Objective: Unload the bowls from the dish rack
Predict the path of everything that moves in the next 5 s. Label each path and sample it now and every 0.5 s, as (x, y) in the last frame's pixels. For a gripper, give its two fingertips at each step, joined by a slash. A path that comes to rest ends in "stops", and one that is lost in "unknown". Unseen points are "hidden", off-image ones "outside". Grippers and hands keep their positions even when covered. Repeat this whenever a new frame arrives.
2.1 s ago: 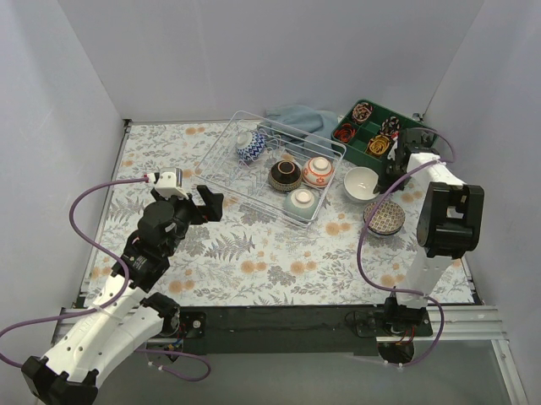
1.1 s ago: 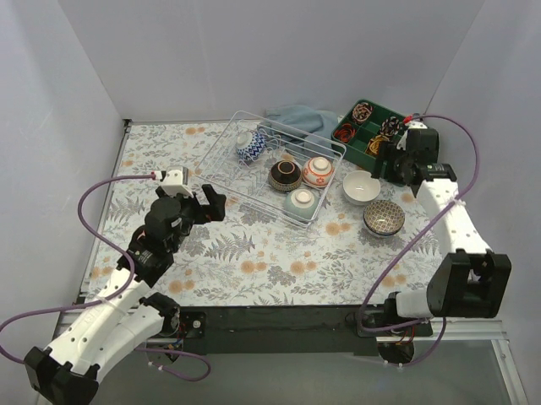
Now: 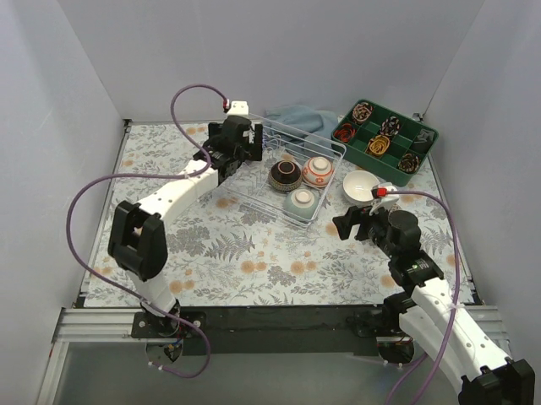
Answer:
blue zigzag bowl with red patterned interior: (250, 146) hidden hidden hidden hidden hidden hidden hidden hidden (243, 155) (253, 167)
robot's left gripper: (223, 147)/(254, 148) (237, 139)/(264, 145) (239, 133)/(265, 140) (244, 135)/(269, 142) (240, 134)/(265, 140) (239, 136)/(260, 143) (239, 138)/(257, 144) (237, 135)/(256, 139) (235, 136)/(256, 139) (231, 145)/(253, 145) (240, 161)/(260, 158)
robot's right gripper: (334, 217)/(358, 211) (333, 221)/(357, 214) (333, 222)/(357, 214) (333, 223)/(357, 216) (333, 223)/(357, 216) (333, 223)/(357, 216) (333, 223)/(357, 216) (333, 223)/(357, 216) (332, 224)/(355, 216) (324, 227)/(344, 218) (311, 208)/(328, 201)

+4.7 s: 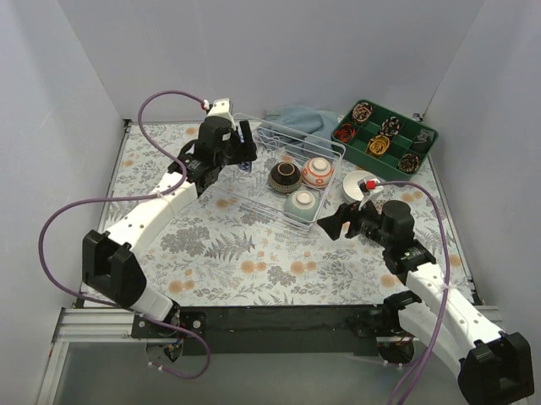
blue zigzag bowl with red patterned interior: (243, 157) (261, 175) (272, 186) (273, 193) (284, 197) (310, 204) (328, 231) (338, 249) stops
robot's left gripper: (233, 149)/(255, 146) (247, 174)/(264, 169) (256, 188)/(268, 182) (257, 195)/(267, 189) (242, 193)/(260, 188) (198, 189)/(227, 186) (185, 197)/(216, 193) stops
robot's right gripper: (318, 219)/(336, 211) (304, 199)/(319, 194) (285, 194)/(295, 191) (277, 193)/(277, 193) (285, 195)/(285, 195) (325, 197)/(325, 197) (349, 237)/(349, 237) (355, 250)/(355, 250) (348, 247)/(362, 248) (341, 217)/(365, 214) (306, 198)/(329, 186)

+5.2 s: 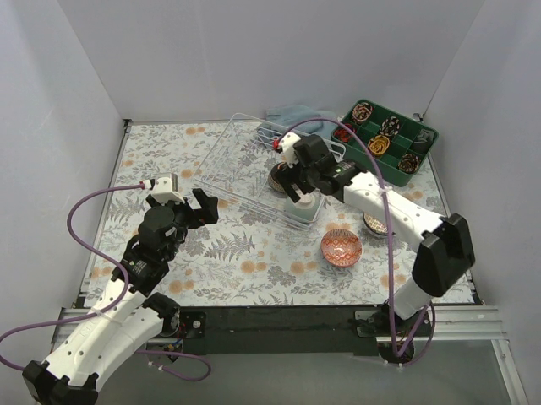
dark bowl with tan interior: (285, 176) hidden hidden hidden (286, 171) (286, 171) (286, 170) hidden (290, 171) (292, 168) (292, 175)
robot's left gripper: (185, 200)/(216, 197) (185, 200)/(216, 197) (185, 201)/(216, 198) (186, 202)/(216, 199) (186, 202)/(216, 199) (186, 202)/(216, 199) (186, 202)/(216, 199) (186, 202)/(217, 199) (188, 203)/(218, 200) (190, 203)/(220, 201) (208, 200)/(236, 200)
robot's right gripper: (290, 190)/(310, 172) (278, 189)/(289, 166) (277, 189)/(286, 165) (278, 188)/(286, 164) (279, 185)/(286, 164) (280, 186)/(286, 167) (279, 185)/(288, 167) (276, 180)/(290, 164) (276, 173)/(293, 161) (279, 163)/(298, 157) (282, 168)/(301, 166)

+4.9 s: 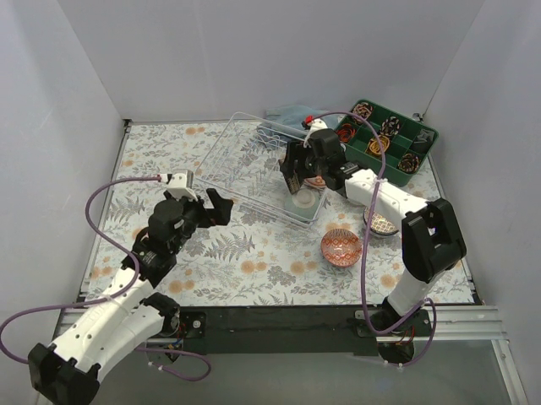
dark bowl with tan interior: (292, 175) (289, 172) (287, 177) (287, 178) (284, 180) (255, 199) (220, 230) (216, 237) stops
robot's left gripper: (203, 200)/(232, 200) (239, 188)/(262, 188) (268, 185)/(287, 187) (292, 184)/(300, 186) (300, 188)/(302, 188) (267, 201)/(269, 202) (237, 237)/(239, 238) (223, 243)/(234, 247) (221, 215)/(251, 223) (196, 197)/(229, 197) (182, 192)/(216, 189)
robot's right gripper: (282, 168)/(301, 166) (281, 162)/(300, 162) (282, 167)/(300, 168) (285, 170)/(302, 172) (289, 173)/(306, 174) (308, 171)/(330, 168) (324, 199)/(350, 193) (328, 206)/(354, 199) (308, 203)/(331, 195) (287, 199)/(307, 193) (275, 192)/(294, 188)

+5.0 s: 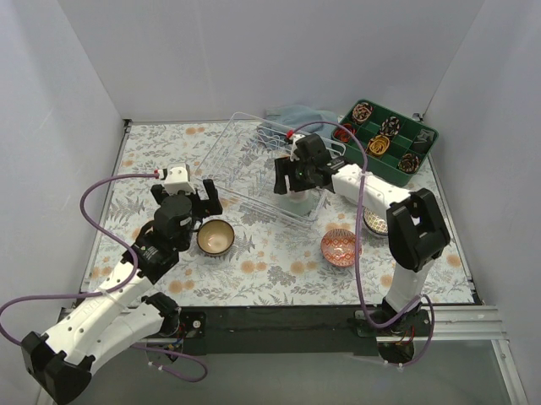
pale green bowl: (297, 199) (285, 180) (286, 178) hidden hidden hidden hidden hidden hidden (286, 169) (287, 169)
robot's right gripper: (274, 191)/(293, 187) (262, 172)/(281, 166) (271, 180)/(287, 164) (272, 194)/(281, 171) (276, 190)/(284, 168) (278, 189)/(286, 167) (278, 189)/(287, 166) (279, 186)/(289, 165) (280, 186)/(290, 164) (283, 185)/(292, 163) (284, 183)/(291, 165)

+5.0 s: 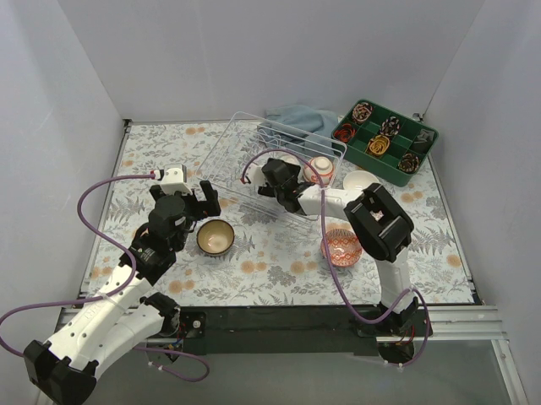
pale green bowl: (287, 169) hidden hidden (298, 178) (294, 179) (289, 183) (286, 187) (285, 189) (280, 190) (263, 197) (260, 201)
robot's left gripper: (183, 193)/(215, 190) (184, 193)/(217, 191) (187, 193)/(219, 191) (197, 193)/(228, 194) (229, 190)/(255, 200) (252, 188)/(271, 191) (267, 197)/(279, 192) (279, 194)/(280, 194) (268, 191)/(269, 191) (244, 195)/(246, 195) (243, 198)/(245, 198)
robot's right gripper: (284, 183)/(291, 165) (282, 183)/(292, 165) (278, 178)/(294, 165) (289, 173)/(307, 169) (293, 174)/(307, 176) (295, 183)/(305, 186) (295, 188)/(302, 188) (295, 192)/(301, 192) (296, 201)/(304, 198) (288, 196)/(306, 192) (268, 199)/(284, 194)

